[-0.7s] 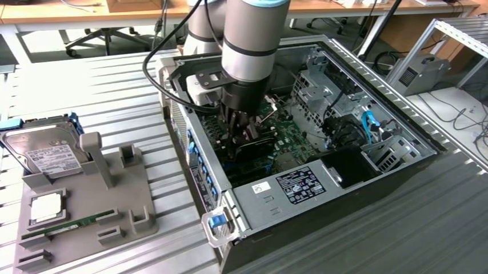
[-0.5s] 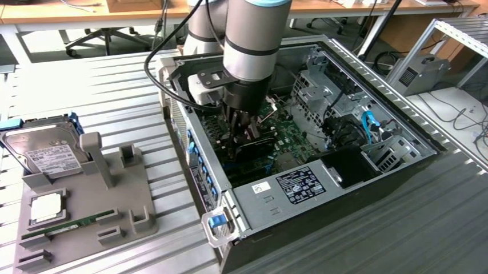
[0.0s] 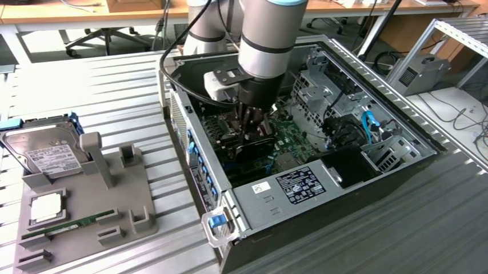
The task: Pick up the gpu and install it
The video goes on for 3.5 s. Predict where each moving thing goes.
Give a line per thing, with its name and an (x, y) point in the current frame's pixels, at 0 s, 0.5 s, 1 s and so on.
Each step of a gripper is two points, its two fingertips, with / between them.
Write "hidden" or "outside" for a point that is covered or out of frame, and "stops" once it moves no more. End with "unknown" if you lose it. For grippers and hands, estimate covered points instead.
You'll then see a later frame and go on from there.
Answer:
gripper: (244, 142)/(244, 142) (253, 139)/(253, 140) (262, 137)/(262, 137) (268, 134)/(268, 134) (270, 131)/(270, 131) (271, 127)/(271, 127) stops

